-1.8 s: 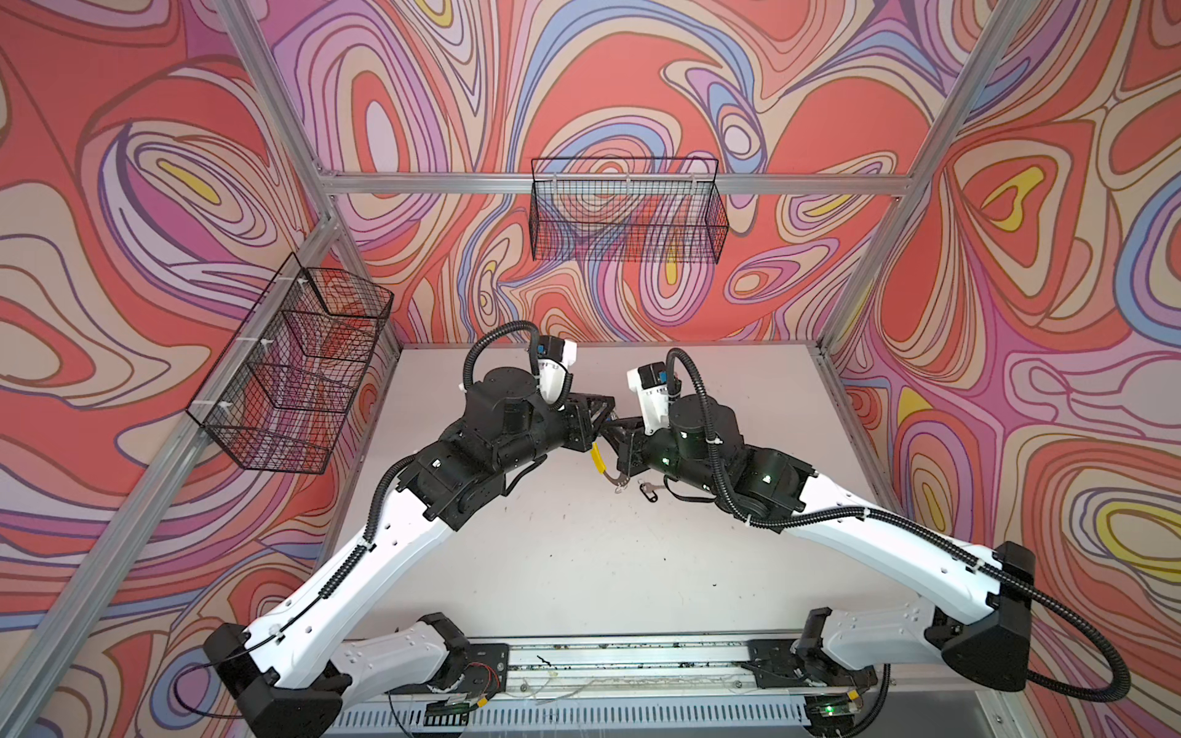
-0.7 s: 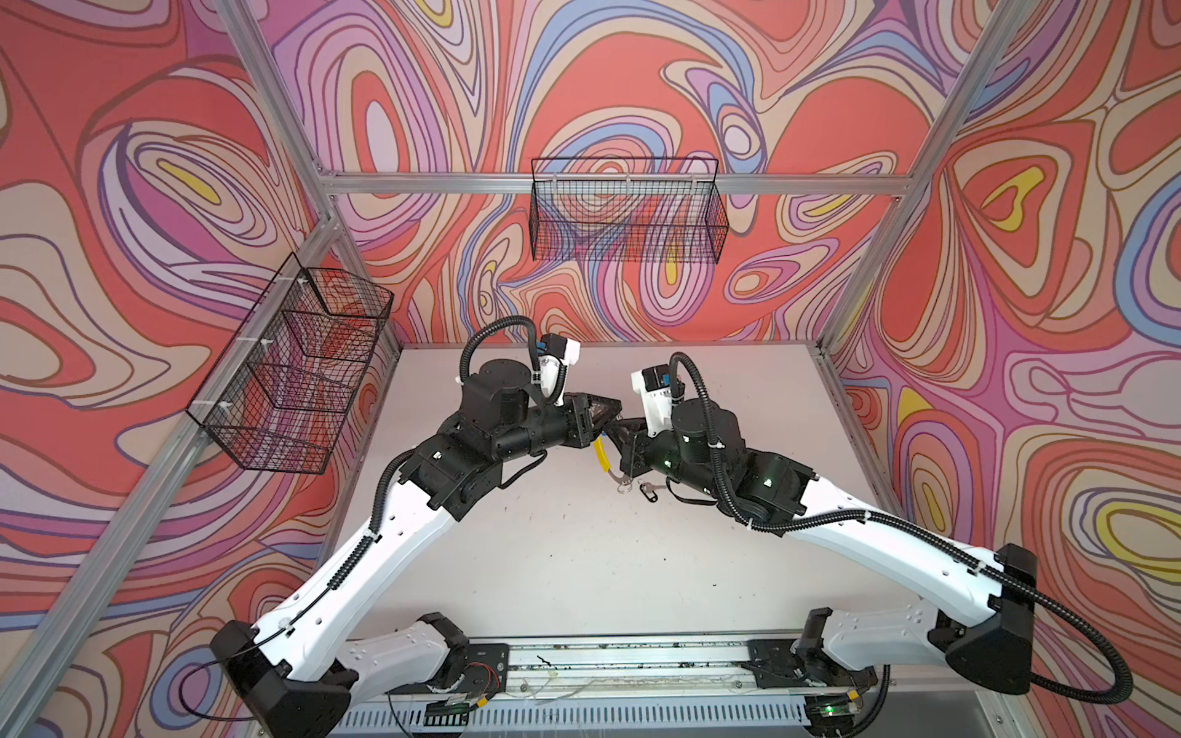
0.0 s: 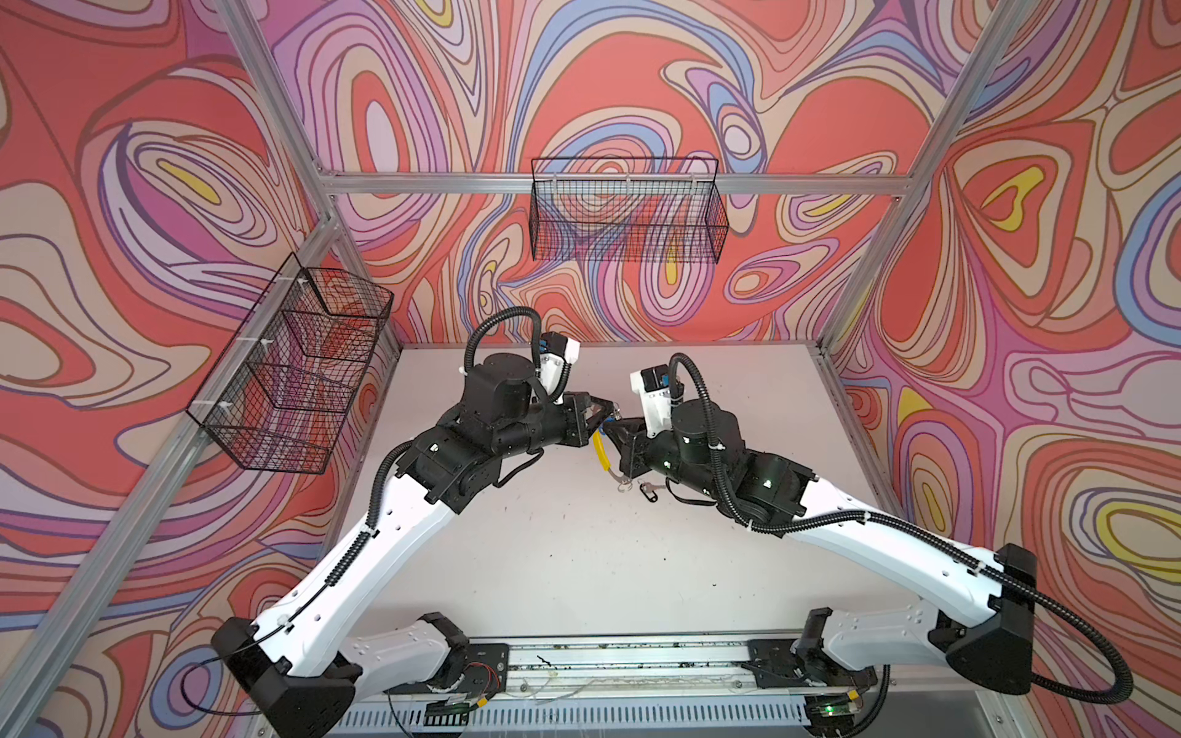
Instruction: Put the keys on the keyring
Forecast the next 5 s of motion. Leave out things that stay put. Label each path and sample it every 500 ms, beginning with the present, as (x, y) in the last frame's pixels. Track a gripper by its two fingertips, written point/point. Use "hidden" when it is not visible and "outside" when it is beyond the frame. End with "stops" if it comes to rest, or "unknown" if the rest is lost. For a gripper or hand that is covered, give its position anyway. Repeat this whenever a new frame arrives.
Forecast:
large metal keyring with yellow sleeve: (622, 450) (624, 445) (627, 443) (619, 459) (616, 458) (616, 458) (614, 458) hidden hidden hidden (596, 469)
key with blue tag: (609, 423) (611, 423) (611, 430) (601, 441) (600, 443) (599, 442) (598, 441) hidden hidden hidden (581, 451)
robot's left gripper: (612, 407)/(612, 407) (612, 405)/(612, 405) (590, 438)/(590, 438) (580, 426)/(594, 427) (589, 425)/(603, 426) (595, 428)/(600, 428) (597, 427)/(597, 427) (587, 433)/(587, 433) (575, 467)/(575, 467) (547, 454)/(564, 457) (567, 436)/(579, 436)
robot's right gripper: (605, 425)/(606, 425) (607, 422)/(607, 422) (607, 433)/(608, 432) (596, 444)/(597, 444) (593, 443)/(594, 443) (594, 444)/(594, 444) (595, 442)/(595, 442) (592, 440)/(592, 440) (583, 470)/(583, 470) (586, 457)/(586, 457) (578, 453)/(579, 453)

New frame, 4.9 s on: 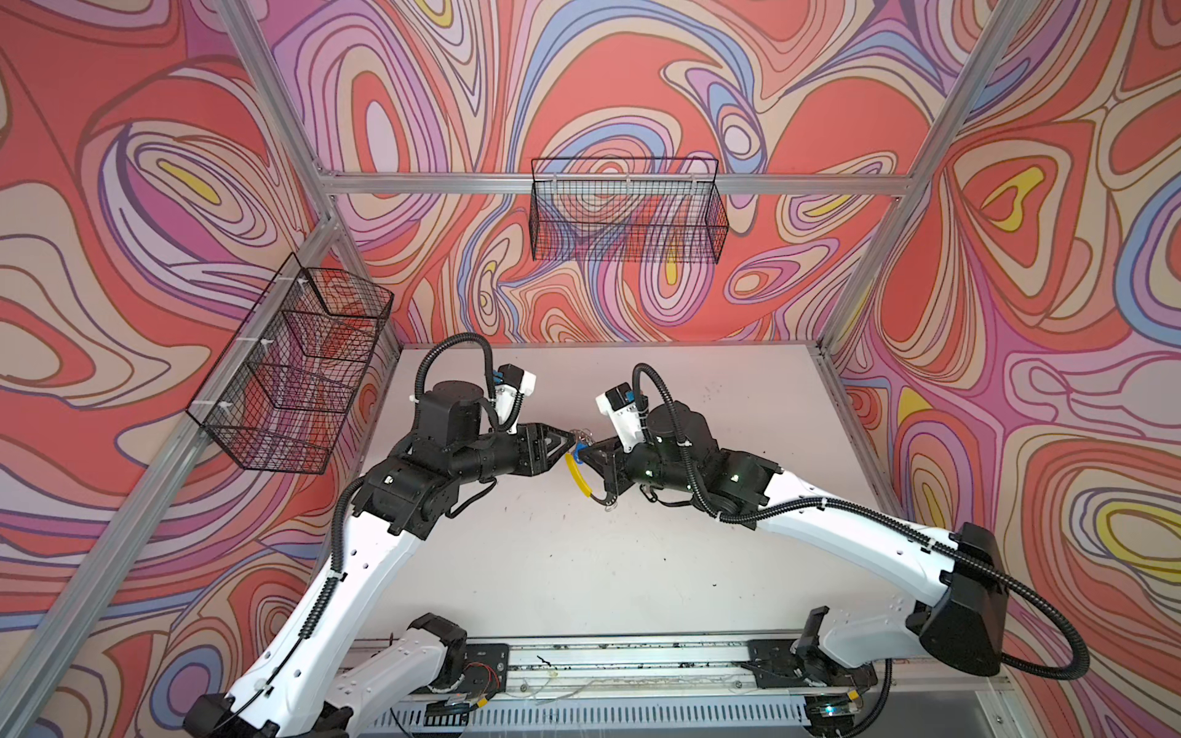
robot's left gripper: (562, 439)/(574, 439) (575, 435)/(586, 435) (583, 432)/(587, 431) (582, 427)/(582, 427) (580, 447)/(580, 447) (549, 439)/(563, 440) (565, 447)/(576, 445) (574, 441)/(584, 439) (580, 437)/(588, 435) stops

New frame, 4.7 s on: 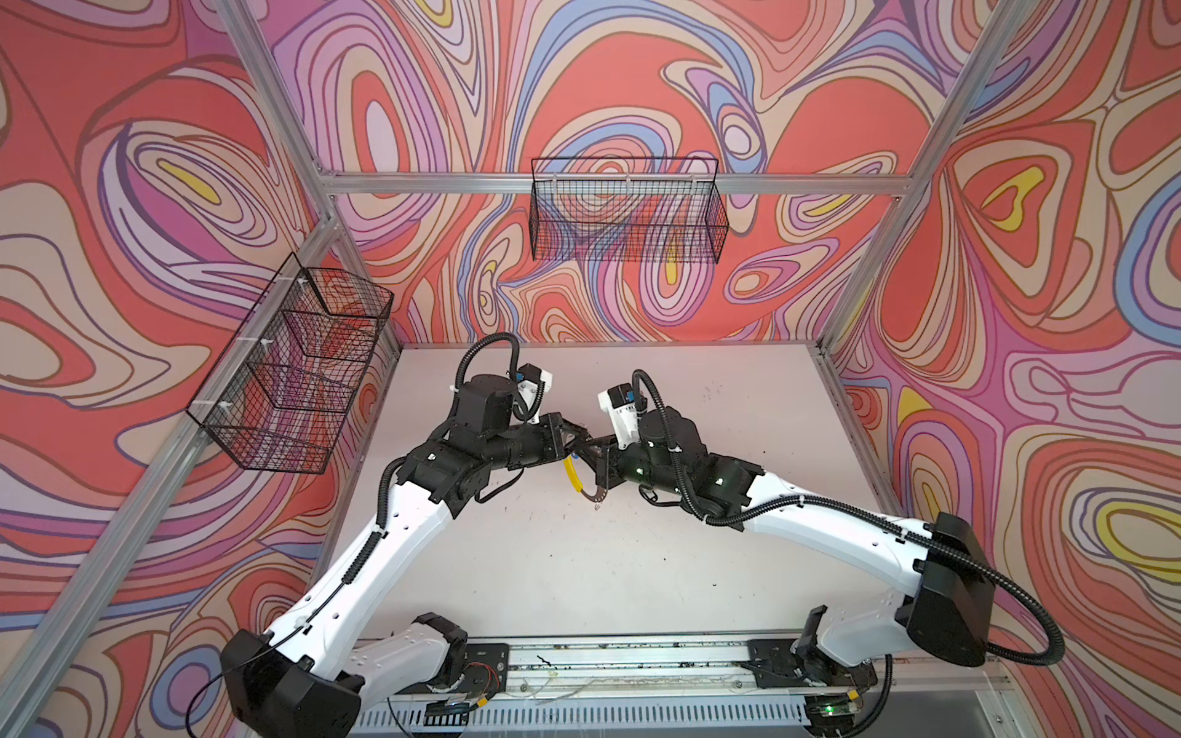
large metal keyring with yellow sleeve: (590, 465) (592, 465) (593, 467) (594, 470) (574, 482) (595, 463) (597, 454) (596, 450) (586, 447) (585, 462) (602, 489)
key with blue tag: hidden (579, 448) (579, 452) (578, 455) (563, 463) (587, 445) (591, 437) (592, 432) (595, 429) (611, 453) (617, 481)
robot's left gripper: (584, 434)/(586, 433) (582, 441)/(582, 441) (573, 448)/(573, 448) (568, 455)/(568, 455) (557, 464)/(557, 464) (525, 449)/(552, 456) (560, 449)/(576, 453) (579, 446)/(580, 447) (561, 427)/(562, 428) (574, 456)/(576, 457) (598, 476)/(599, 476)
robot's right gripper: (576, 449)/(576, 449) (579, 452)/(579, 452) (578, 452)/(578, 451) (577, 456)/(577, 456) (561, 471)/(561, 470) (597, 446)/(597, 446) (592, 439)/(592, 439) (594, 433)/(594, 433) (638, 402)/(639, 401) (645, 400)/(658, 396) (617, 447)/(627, 430)

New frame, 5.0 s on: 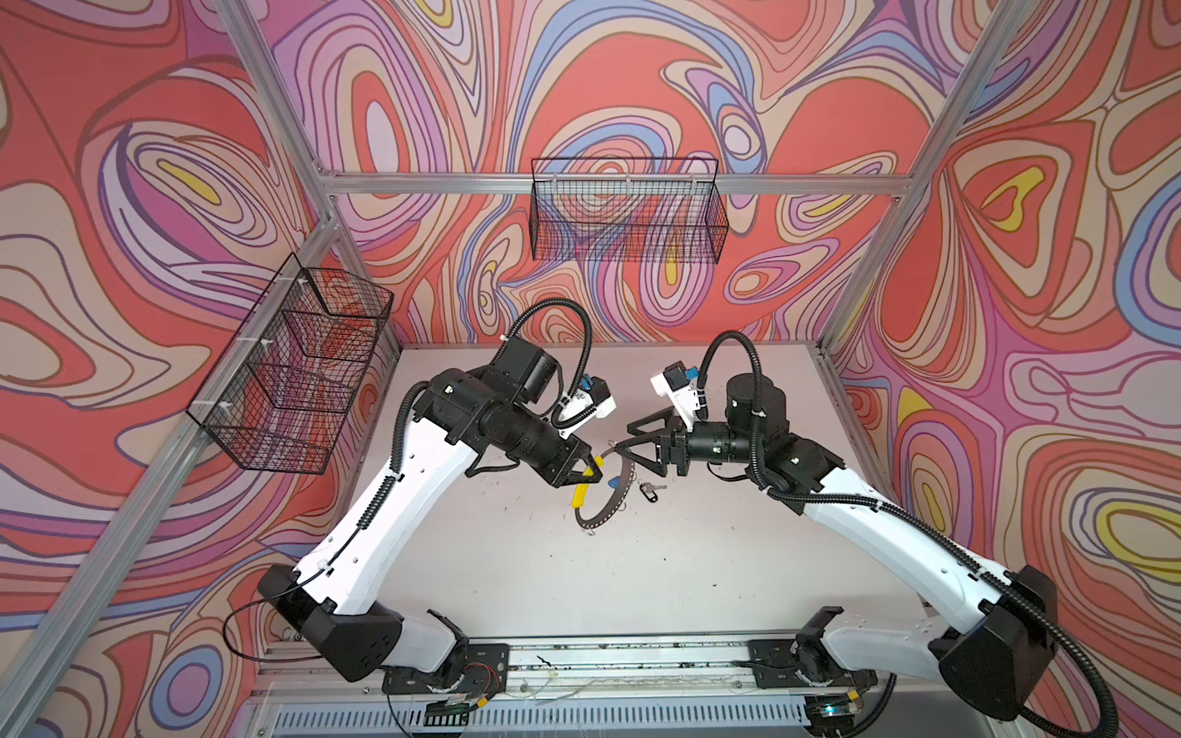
large metal keyring with yellow sleeve: (603, 491) (606, 500) (606, 510) (610, 502) (606, 476) (595, 449) (583, 422) (582, 414) (585, 416) (590, 418) (606, 434)
key with blue tag: (616, 482) (637, 500) (645, 515) (646, 504) (637, 476) (615, 448) (594, 421) (589, 412) (593, 413) (596, 413) hidden
robot's left gripper: (598, 477)/(599, 478) (601, 486)/(602, 487) (600, 500)/(601, 500) (601, 494)/(602, 494) (605, 471)/(606, 471) (593, 436)/(594, 436) (574, 413)/(575, 412) (565, 407)/(567, 406) (566, 408)/(568, 408) (579, 413)/(580, 413) (591, 427)/(592, 427)
robot's right gripper: (617, 448)/(627, 431) (618, 458)/(623, 446) (626, 435)/(634, 421) (615, 457)/(621, 442) (634, 443)/(642, 428) (640, 448)/(647, 435) (603, 457)/(624, 435) (601, 453)/(623, 430) (604, 450)/(622, 430) (637, 412)/(653, 396) (642, 411)/(657, 392)

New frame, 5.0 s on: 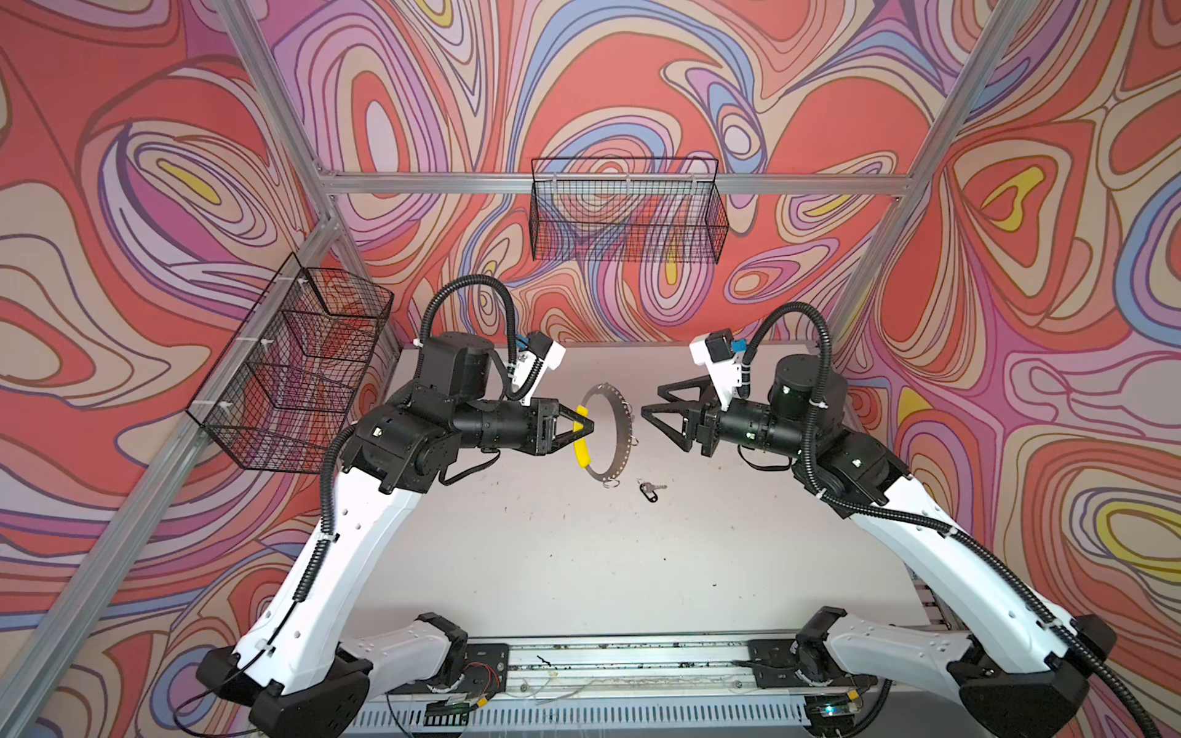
large metal keyring with yellow sleeve: (605, 434) (612, 445) (619, 454) (635, 430) (628, 445) (616, 451) (604, 452) (595, 440) (590, 433) (594, 439) (600, 445)
key with blue tag: hidden hidden (651, 451) hidden hidden hidden (622, 485) (596, 481) (575, 480) (572, 488) (572, 497)
robot's left gripper: (590, 426)/(591, 426) (601, 440)/(602, 441) (605, 447)/(605, 448) (588, 412)/(605, 416) (569, 417)/(590, 404) (576, 428)/(597, 415) (590, 428)/(591, 428) (580, 410)/(581, 409) (575, 407)/(576, 407) (583, 418)/(584, 418) (587, 419)/(587, 419)
robot's right gripper: (642, 411)/(657, 393) (624, 417)/(634, 399) (621, 430)/(621, 430) (643, 412)/(643, 412) (622, 423)/(622, 423) (597, 449)/(597, 449) (585, 461)/(585, 461) (582, 444)/(613, 414) (667, 393)/(688, 386) (669, 437)/(685, 436) (675, 466)/(691, 465)

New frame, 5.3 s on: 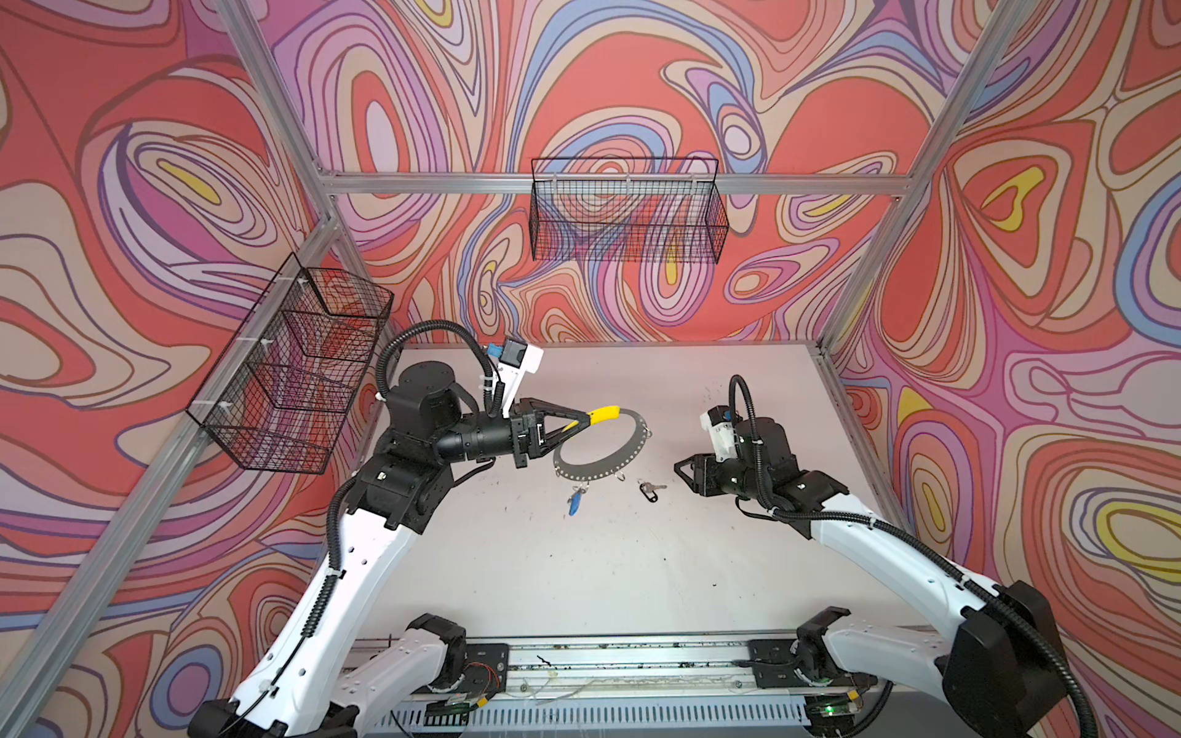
large metal keyring with yellow sleeve: (602, 445) (596, 444) (591, 444) (588, 447) (586, 449) (585, 450) (583, 449) (575, 437) (569, 426) stops
key with blue tag: (576, 500) (586, 489) (579, 492) (572, 497) (574, 494) (574, 496) (569, 497) (568, 483) (567, 473) stops
key with black tag: (651, 491) (651, 491) (651, 491) (651, 491) (651, 491) (651, 491) (651, 491) (636, 471) (617, 456) (605, 456) (593, 456)
robot's left gripper: (587, 420)/(588, 420) (583, 419)/(584, 419) (580, 421)/(580, 421) (578, 423)/(579, 423) (577, 424)/(578, 425) (576, 426)/(577, 426) (575, 427)/(576, 427) (565, 412)/(566, 412) (555, 396)/(556, 396) stops
robot's right gripper: (675, 468)/(689, 467) (660, 494)/(671, 492) (645, 483)/(654, 480) (642, 484)/(647, 482) (641, 483)/(644, 481) (641, 484)/(644, 482) (644, 484)/(644, 484) (640, 464)/(640, 464) (619, 435)/(619, 435) (597, 455)/(597, 455) (596, 447)/(596, 447)

